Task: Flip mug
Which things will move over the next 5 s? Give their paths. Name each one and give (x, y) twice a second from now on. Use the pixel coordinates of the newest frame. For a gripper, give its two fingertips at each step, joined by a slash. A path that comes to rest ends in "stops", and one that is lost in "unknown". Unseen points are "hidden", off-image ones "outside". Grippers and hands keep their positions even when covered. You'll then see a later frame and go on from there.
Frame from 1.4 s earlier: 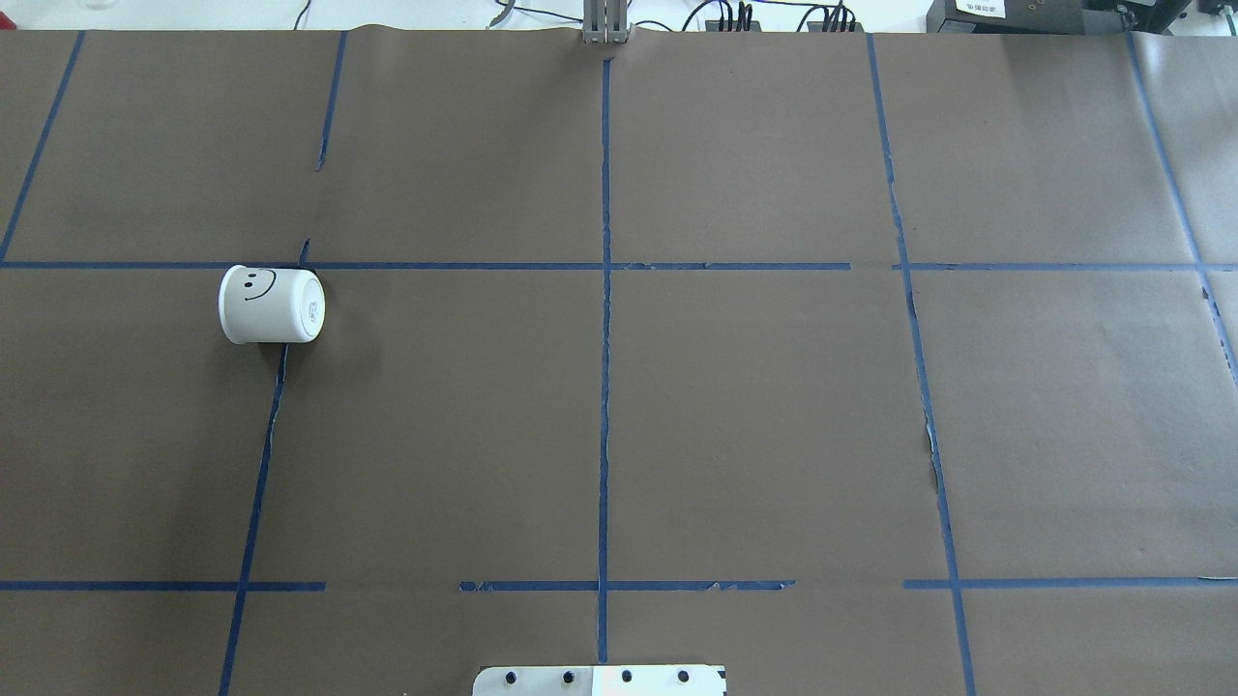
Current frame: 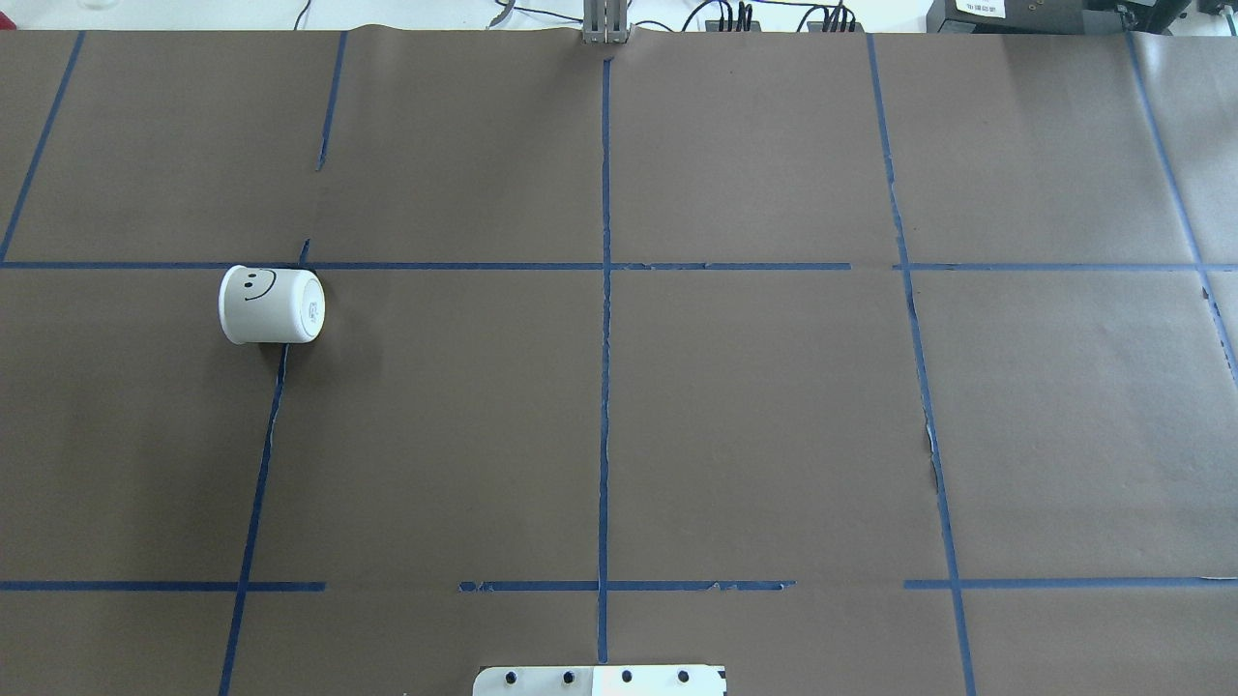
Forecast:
white smiley mug: (271, 305) (271, 305) (271, 305) (271, 305) (276, 305) (311, 289) (369, 268) (453, 307) (536, 347) (576, 364) (595, 367)
black robot gripper: outside outside (177, 284)/(141, 303) (230, 282)/(196, 301) (277, 283)/(250, 301) (311, 273)/(297, 285) (373, 248)/(358, 259) (449, 291)/(435, 295) (526, 334)/(512, 330) (576, 352)/(561, 345) (593, 359)/(576, 351)

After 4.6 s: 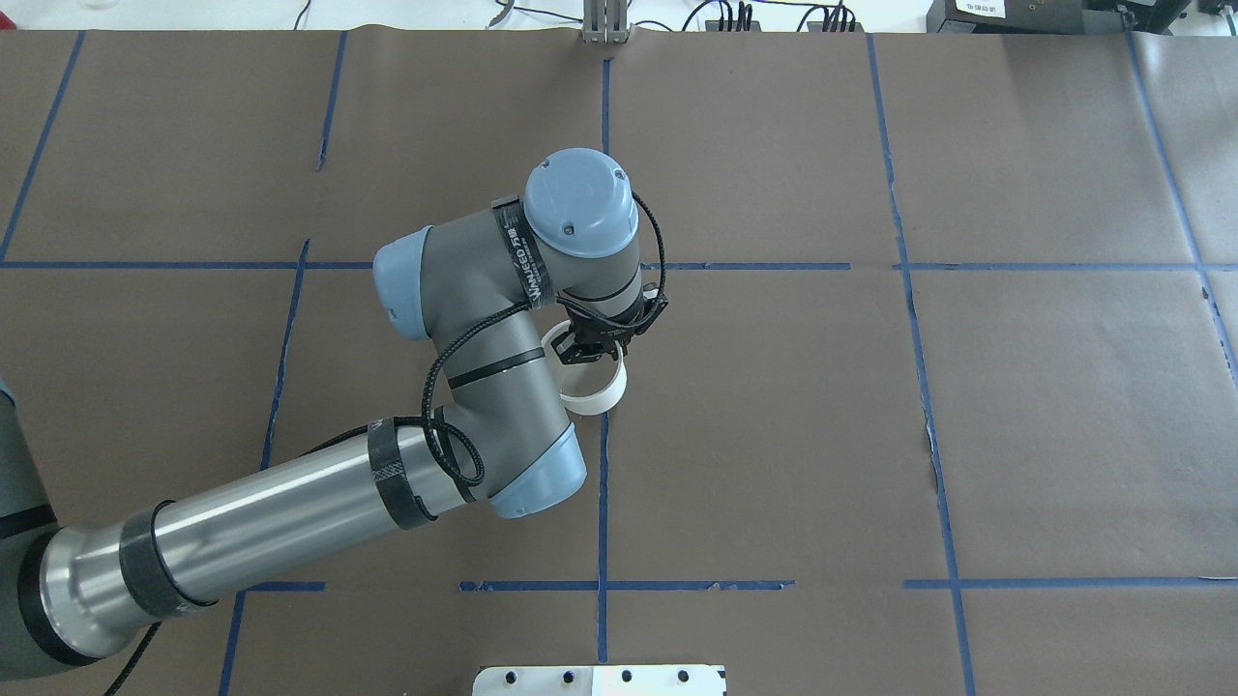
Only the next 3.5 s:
black robot gripper: (588, 356)/(573, 348) (584, 353)/(564, 347) (510, 310)/(477, 314) (226, 226)/(213, 237) outside outside outside outside

